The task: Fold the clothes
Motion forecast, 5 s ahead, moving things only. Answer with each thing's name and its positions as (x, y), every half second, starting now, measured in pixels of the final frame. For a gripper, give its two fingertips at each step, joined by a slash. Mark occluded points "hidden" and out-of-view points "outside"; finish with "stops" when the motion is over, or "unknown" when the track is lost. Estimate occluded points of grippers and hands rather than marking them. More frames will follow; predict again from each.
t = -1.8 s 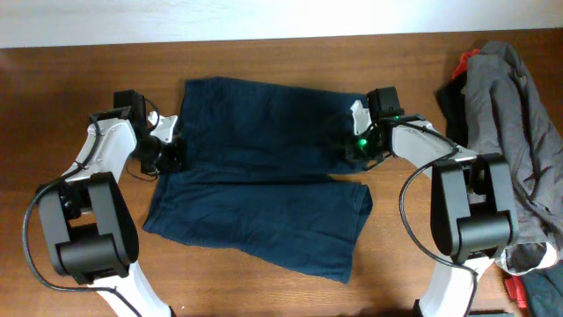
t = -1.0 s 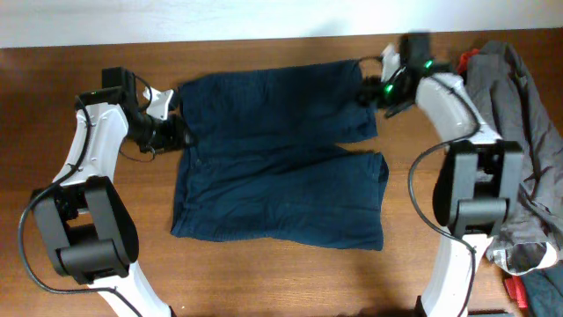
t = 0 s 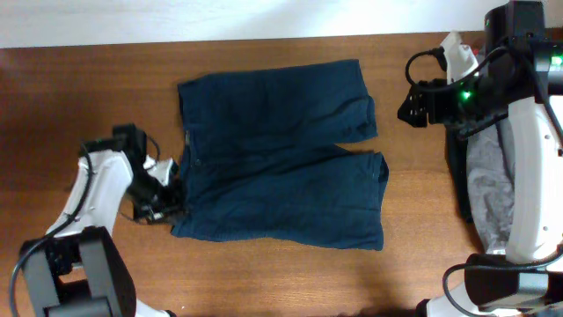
robot's left gripper: (176, 221)/(189, 216) (175, 238)/(185, 232) (174, 225)/(181, 222) (178, 220)/(178, 220) (177, 219)/(177, 219) stops
robot's right gripper: (398, 116)/(432, 118) (386, 149)/(419, 154) (379, 176)/(413, 182) (372, 201)/(405, 210) (373, 244)/(386, 248) (365, 258)/(373, 262) (353, 245)/(367, 254) (352, 243)/(367, 253) (361, 238)/(382, 246) (364, 257)/(378, 267) (360, 245)/(375, 256)

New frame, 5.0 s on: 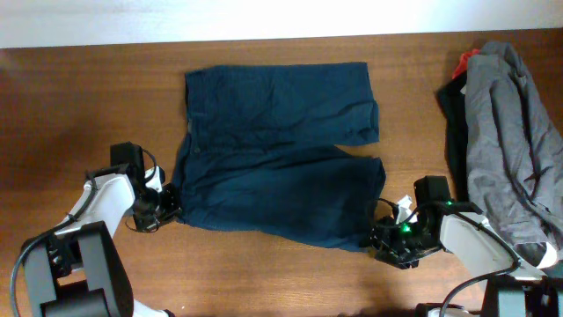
robot's left gripper: (175, 217)/(178, 216) (175, 217)/(178, 215) (175, 217)/(178, 215) (176, 218)/(178, 217) (176, 218)/(178, 216) (175, 217)/(178, 215) (175, 217)/(178, 215) (174, 217)/(178, 215) (174, 217)/(178, 215) (175, 219)/(175, 219) (167, 228)/(167, 228)
robot's right gripper: (360, 245)/(375, 256) (362, 240)/(378, 252) (356, 232)/(373, 246) (358, 247)/(363, 250) (355, 251)/(372, 262) (355, 248)/(368, 256) (349, 250)/(370, 262) (349, 250)/(363, 258) (355, 249)/(359, 251) (365, 239)/(365, 239) (391, 231)/(391, 231)

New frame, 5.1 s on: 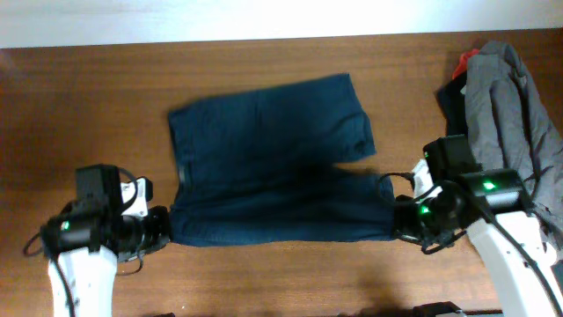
dark blue shorts: (277, 167) (271, 163) (268, 158) (259, 148) (261, 143) (262, 138) (262, 137) (262, 137) (261, 141) (260, 147) (260, 152)
robot's left gripper: (164, 232)/(164, 232) (152, 186)/(152, 186) (154, 154)/(154, 154) (154, 133)/(154, 133) (160, 124)/(160, 124) (145, 116)/(157, 112) (141, 121)/(156, 113) (201, 127)/(201, 127) (194, 143)/(194, 143) (195, 169)/(195, 169) (219, 144)/(224, 146)
robot's right gripper: (395, 231)/(395, 231) (377, 163)/(378, 164) (357, 114)/(358, 114) (349, 120)/(350, 120) (352, 105)/(353, 105) (348, 103)/(348, 103) (350, 99)/(366, 102) (335, 133)/(336, 133) (341, 166)/(342, 166) (373, 187)/(374, 187) (348, 148)/(348, 148)

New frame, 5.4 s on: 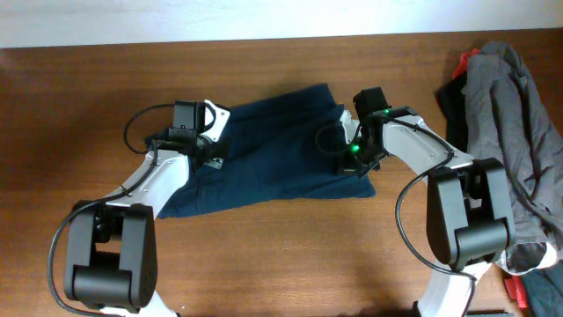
robot's left gripper: (211, 142)/(216, 143) (167, 156)/(167, 156) (190, 121)/(192, 122) (201, 139)/(219, 144) (147, 127)/(198, 139) (147, 127)/(198, 139) (147, 127)/(198, 139) (147, 127)/(198, 139) (145, 125)/(197, 137) (153, 122)/(204, 135) (153, 139)/(199, 141)
robot's right gripper: (336, 172)/(336, 172) (351, 186)/(351, 186) (366, 193)/(366, 193) (339, 143)/(351, 140) (340, 112)/(382, 97) (340, 113)/(381, 99) (340, 113)/(381, 98) (340, 113)/(381, 98) (338, 107)/(380, 95) (324, 139)/(359, 141) (324, 144)/(358, 147)

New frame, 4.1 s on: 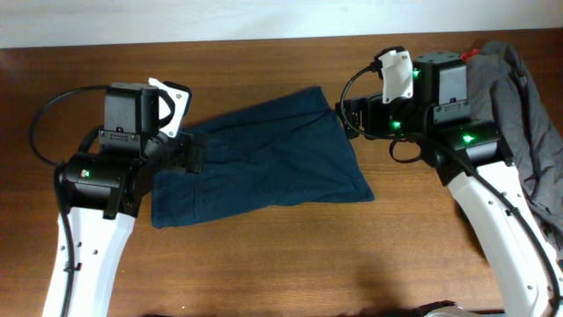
dark blue shorts: (259, 160) (259, 160) (259, 160) (261, 160) (265, 159) (258, 159) (235, 156) (239, 147) (243, 138) (220, 129) (216, 129)
robot's left gripper: (144, 127)/(196, 139) (160, 126)/(209, 140) (136, 149)/(181, 144) (144, 187)/(173, 167) (151, 190)/(176, 173) (176, 191)/(176, 191) (122, 143)/(123, 143) (196, 114)/(197, 114) (184, 124)/(185, 124) (155, 106)/(156, 105) (151, 116)/(152, 116)
robot's right gripper: (336, 110)/(377, 100) (322, 142)/(357, 144) (326, 144)/(360, 148) (327, 146)/(361, 150) (327, 148)/(362, 152) (327, 148)/(362, 152) (327, 147)/(361, 151) (340, 138)/(350, 139) (319, 142)/(319, 142) (291, 160)/(291, 160) (274, 149)/(274, 149)

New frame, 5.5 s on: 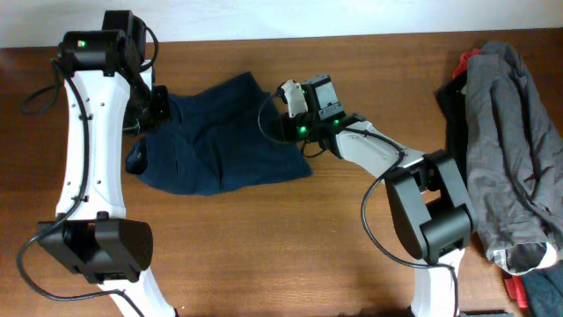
dark blue shorts: (218, 137) (217, 138) (225, 146) (247, 160) (251, 160) (256, 164) (262, 170) (265, 174) stops
robot's left gripper: (152, 128)/(153, 128) (154, 120)/(155, 119) (192, 105)/(193, 104) (220, 127)/(221, 127) (229, 125)/(234, 124) (233, 127)/(241, 124) (272, 147)/(272, 147) (286, 163)/(292, 162) (241, 149)/(257, 147) (200, 164)/(205, 163) (205, 187)/(211, 186)
robot's right gripper: (268, 127)/(268, 127) (265, 160)/(265, 160) (250, 194)/(250, 194) (314, 142)/(314, 142) (323, 141)/(323, 141) (320, 145)/(320, 145) (318, 145)/(318, 145) (318, 145)/(318, 145) (321, 147)/(322, 148) (328, 155)/(328, 155) (285, 189)/(285, 189)

